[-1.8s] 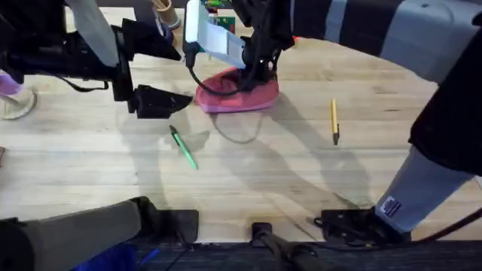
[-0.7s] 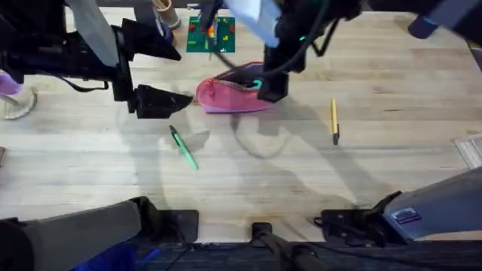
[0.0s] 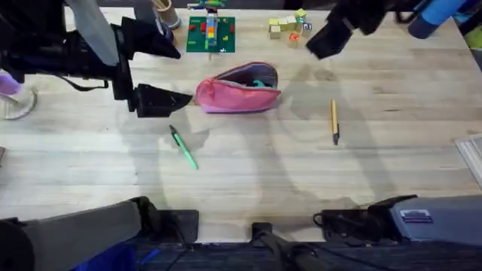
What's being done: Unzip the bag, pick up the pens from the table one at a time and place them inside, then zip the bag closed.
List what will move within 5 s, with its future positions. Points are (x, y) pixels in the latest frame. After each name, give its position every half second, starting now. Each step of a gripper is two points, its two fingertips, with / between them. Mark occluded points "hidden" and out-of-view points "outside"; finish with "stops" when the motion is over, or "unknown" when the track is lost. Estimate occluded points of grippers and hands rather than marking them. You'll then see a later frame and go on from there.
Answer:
yellow pen: (334, 121) (334, 121) (334, 121) (334, 121) (334, 121) (337, 121) (317, 100) (291, 74) (270, 53) hidden (246, 84)
robot's right gripper: (307, 44)/(332, 8) (324, 65)/(357, 41) (323, 109)/(357, 103) (330, 99)/(365, 100) (319, 110)/(351, 112) (334, 110)/(342, 110) (335, 105)/(335, 105) (316, 49)/(316, 49) (267, 38)/(267, 37) (244, 60)/(244, 60) (236, 81)/(236, 81)

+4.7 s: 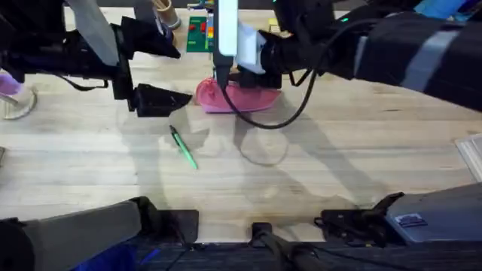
light green pen: (184, 148) (184, 148) (184, 148) (184, 148) (184, 148) (184, 148) (184, 148) (184, 148) (184, 148) (185, 147) (183, 107)
robot's left gripper: (180, 56)/(190, 93) (180, 56)/(190, 93) (180, 58)/(191, 95) (158, 72)/(180, 98) (133, 107)/(169, 93) (136, 122)/(166, 92) (156, 140)/(186, 116) (166, 159)/(195, 136) (169, 163)/(197, 141) (188, 148)/(188, 148) (182, 122)/(182, 122)
robot's right gripper: (237, 71)/(237, 71) (236, 84)/(236, 83) (237, 101)/(233, 66) (237, 80)/(243, 41) (237, 77)/(248, 39) (240, 70)/(257, 31) (249, 60)/(269, 21) (249, 60)/(269, 21) (249, 60)/(269, 21) (249, 60)/(269, 21) (262, 48)/(291, 17)

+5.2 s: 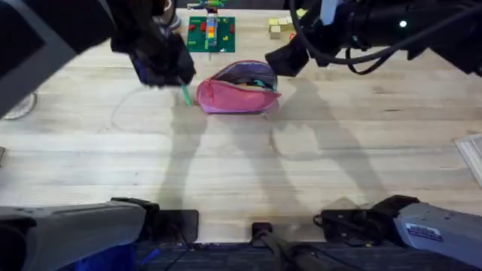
pink zippered pencil bag: (238, 88) (238, 88) (238, 88) (236, 87) (228, 87) stops
yellow pen: (246, 86) (246, 86) (246, 86) (244, 86) (235, 84) (232, 84) (231, 84) (229, 83) (228, 83) (228, 83) hidden
light green pen: (181, 81) (215, 56) (244, 43) (242, 74) (224, 81) (225, 83) (226, 83) (228, 83) (228, 83) (228, 83) hidden
teal pen: (252, 85) (252, 85) (252, 85) (251, 85) (243, 83) (240, 82) (240, 82) (240, 82) (240, 82) (240, 82) hidden
robot's left gripper: (182, 85)/(182, 85) (212, 43)/(212, 43) (246, 49)/(246, 49) (237, 76)/(237, 76) (217, 76)/(225, 89) (210, 65)/(226, 91) (179, 37)/(200, 72) (139, 44)/(163, 75) (134, 66)/(154, 95) (141, 81)/(161, 109) (147, 85)/(165, 115)
robot's right gripper: (268, 51)/(297, 21) (277, 69)/(305, 39) (292, 56)/(325, 24) (292, 54)/(326, 22) (292, 54)/(326, 21) (292, 54)/(326, 21) (292, 54)/(326, 21) (292, 54)/(326, 22) (273, 59)/(307, 30) (222, 65)/(258, 56) (193, 64)/(234, 69)

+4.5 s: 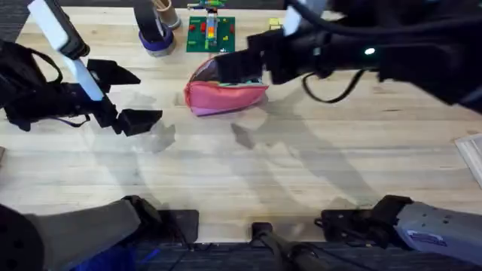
robot's left gripper: (141, 81)/(161, 109) (147, 85)/(165, 115) (152, 86)/(168, 116) (152, 86)/(168, 115) (152, 86)/(168, 115) (152, 86)/(168, 115) (152, 86)/(168, 115) (152, 86)/(168, 115) (152, 86)/(168, 115) (152, 86)/(168, 116) (161, 84)/(176, 113)
robot's right gripper: (222, 65)/(258, 56) (193, 64)/(234, 69) (162, 85)/(207, 83) (161, 101)/(205, 94) (157, 98)/(201, 93) (152, 97)/(192, 94) (166, 89)/(198, 89) (187, 88)/(193, 88) (190, 88)/(190, 88) (186, 80)/(186, 80) (185, 82)/(185, 82)

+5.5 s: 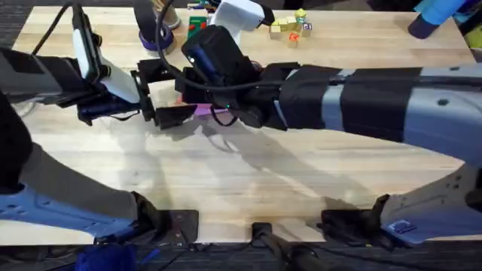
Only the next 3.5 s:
pink zippered pencil bag: (221, 87) (223, 87) (225, 87) stops
robot's left gripper: (184, 77)/(195, 104) (192, 86)/(193, 87) (193, 86)/(193, 86) (194, 86)/(194, 86) (196, 87)/(196, 87) (197, 87)/(197, 87) (194, 87)/(194, 87) (193, 85)/(195, 89)
robot's right gripper: (186, 80)/(186, 80) (189, 76)/(189, 76) (195, 70)/(195, 70) (232, 59)/(232, 59) (273, 55)/(273, 55) (280, 64)/(280, 64) (305, 60)/(305, 60) (280, 37)/(314, 45)

